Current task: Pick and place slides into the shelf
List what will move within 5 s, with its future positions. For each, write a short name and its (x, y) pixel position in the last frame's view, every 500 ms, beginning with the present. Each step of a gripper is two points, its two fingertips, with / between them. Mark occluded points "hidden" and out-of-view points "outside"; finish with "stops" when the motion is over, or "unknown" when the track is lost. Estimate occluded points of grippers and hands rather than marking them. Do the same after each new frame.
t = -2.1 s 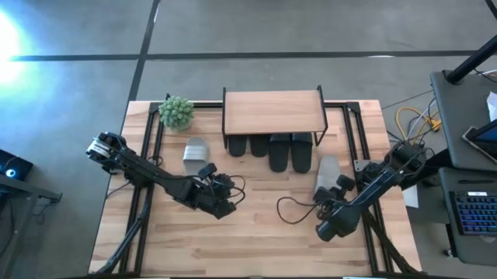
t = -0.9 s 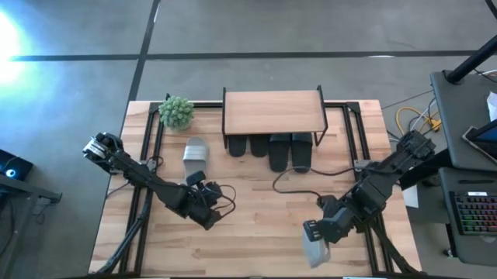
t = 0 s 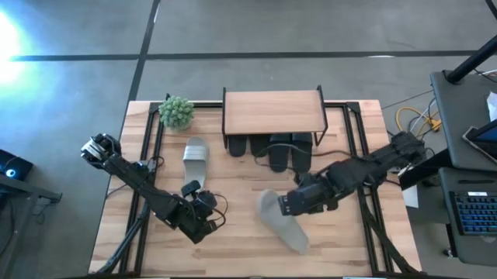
light gray slide sandal: (283, 222) (280, 217) (280, 216) (276, 218) (276, 218) (274, 218) (273, 218) (273, 218) (273, 216) (268, 189) (262, 162)
robot's left gripper: (217, 206)/(217, 206) (231, 213)/(231, 213) (254, 219)/(254, 219) (257, 202)/(257, 202) (250, 208)/(250, 208) (257, 195)/(257, 195) (238, 209)/(238, 209) (229, 206)/(229, 206) stops
robot's right gripper: (291, 214)/(301, 213) (304, 199)/(314, 195) (303, 220)/(305, 209) (290, 214)/(292, 203) (289, 218)/(290, 207) (283, 222)/(283, 210) (280, 222)/(280, 211) (273, 220)/(272, 209) (275, 212)/(274, 205) (268, 202)/(268, 202) (264, 160)/(264, 160)

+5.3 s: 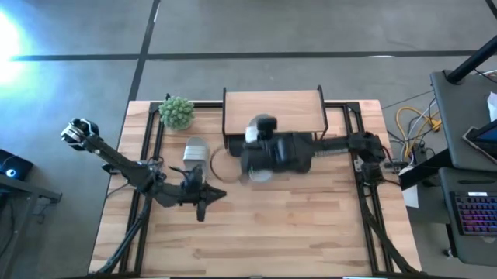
light gray slide sandal: (259, 148) (253, 116) (245, 106) (238, 109) stops
robot's left gripper: (226, 193)/(226, 193) (217, 170)/(217, 170) (217, 161)/(217, 161) (217, 161)/(217, 161) (217, 161)/(217, 161) (217, 161)/(217, 161) (217, 162)/(217, 162) (217, 163)/(217, 163) (217, 163)/(217, 163) (217, 163)/(217, 163) (216, 168)/(216, 168)
robot's right gripper: (261, 136)/(261, 135) (259, 99)/(259, 98) (245, 88)/(245, 88) (241, 99)/(241, 98) (237, 98)/(237, 98) (240, 97)/(240, 96) (240, 96)/(241, 95) (241, 100)/(242, 95) (240, 99)/(241, 93) (242, 102)/(244, 94) (245, 113)/(246, 103)

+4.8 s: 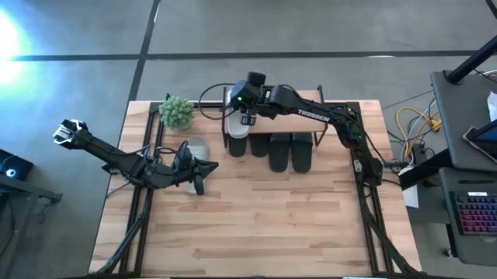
light gray slide sandal: (196, 165) (196, 165) (196, 165) (196, 165) (196, 166) (197, 166) (198, 167) (202, 173) (221, 162) (261, 132) (268, 110)
robot's left gripper: (217, 163)/(217, 163) (197, 173)/(197, 173) (196, 164)/(200, 172) (192, 161)/(197, 170) (189, 157)/(195, 165) (196, 152)/(200, 160) (199, 156)/(199, 156) (202, 159)/(202, 159) (217, 140)/(217, 140) (256, 113)/(256, 113) (265, 92)/(265, 92)
robot's right gripper: (243, 100)/(246, 91) (253, 124)/(254, 114) (263, 121)/(266, 110) (279, 133)/(285, 123) (279, 138)/(284, 127) (279, 141)/(284, 131) (279, 144)/(284, 133) (286, 143)/(293, 132) (293, 139)/(300, 130) (311, 123)/(320, 114) (332, 105)/(341, 97)

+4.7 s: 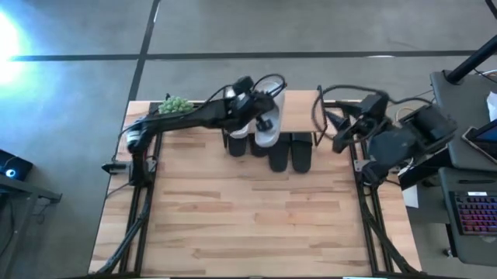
robot's right gripper: (324, 112)/(333, 104) (329, 105)/(339, 98) (329, 108)/(338, 102) (328, 110)/(338, 104) (328, 110)/(338, 104) (328, 110)/(338, 104) (328, 110)/(338, 104) (328, 110)/(338, 104) (327, 112)/(337, 105) (327, 113)/(336, 107) (323, 121)/(332, 116)

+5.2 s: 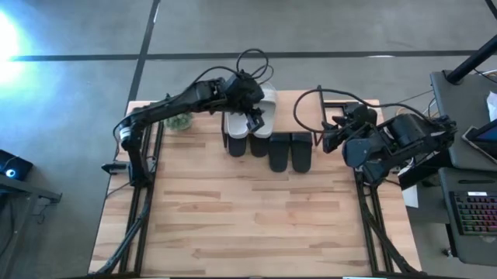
black slide sandal: (280, 146) (280, 146) (280, 146) (280, 146) (280, 146) (280, 146) (280, 146) (280, 144) (280, 140) (280, 135) (280, 133)
robot's left gripper: (259, 100)/(263, 108) (252, 120)/(254, 128) (229, 123)/(229, 123) (215, 125)/(215, 125) (215, 128)/(215, 128) (217, 129)/(217, 129) stops
robot's right gripper: (322, 122)/(331, 118) (318, 134)/(327, 131) (294, 147)/(295, 147) (274, 146)/(274, 146) (266, 138)/(266, 138) (284, 161)/(284, 161) (284, 177)/(284, 177) (282, 176)/(282, 176) (279, 170)/(279, 170) (280, 163)/(281, 162) (280, 158)/(280, 158)

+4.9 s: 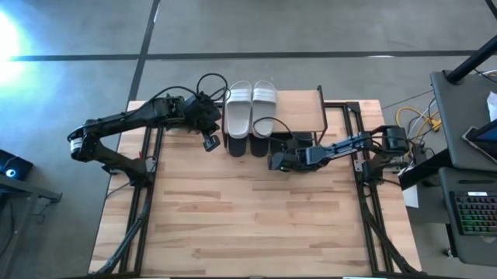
black slide sandal: (301, 147) (301, 147) (301, 147) (301, 144) (301, 137) (300, 132) stops
robot's left gripper: (219, 126)/(219, 126) (219, 126)/(219, 126) (220, 126)/(220, 126) (219, 126)/(219, 126) (219, 126)/(219, 126) (219, 126)/(219, 126) (224, 125)/(224, 125) (228, 100)/(228, 100) (216, 123)/(216, 123) (214, 142)/(214, 142) (195, 142)/(195, 142)
robot's right gripper: (280, 158)/(280, 158) (281, 161)/(281, 161) (300, 177)/(300, 177) (303, 169)/(303, 169) (301, 157)/(301, 157) (295, 159)/(295, 159) (310, 160)/(310, 160) (314, 137)/(314, 136) (316, 152)/(316, 152) (340, 155)/(340, 155) (343, 154)/(343, 154)

